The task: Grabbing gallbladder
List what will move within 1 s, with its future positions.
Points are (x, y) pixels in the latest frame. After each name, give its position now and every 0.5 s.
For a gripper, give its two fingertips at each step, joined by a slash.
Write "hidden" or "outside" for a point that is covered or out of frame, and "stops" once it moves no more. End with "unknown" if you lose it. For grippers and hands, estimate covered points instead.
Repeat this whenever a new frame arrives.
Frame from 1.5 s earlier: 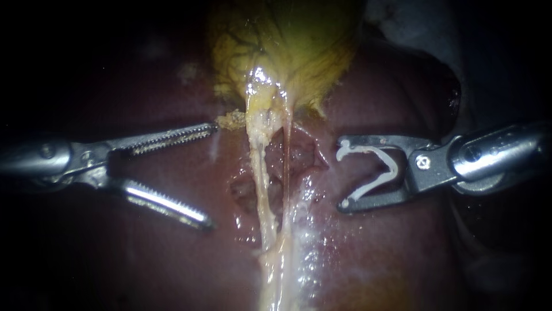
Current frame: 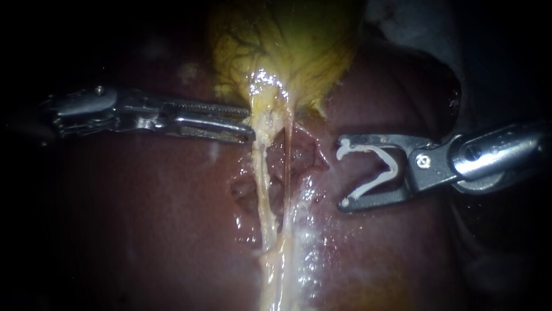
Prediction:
left gripper: (254, 113)/(253, 136) (249, 116)/(248, 126) (230, 95)/(228, 104)

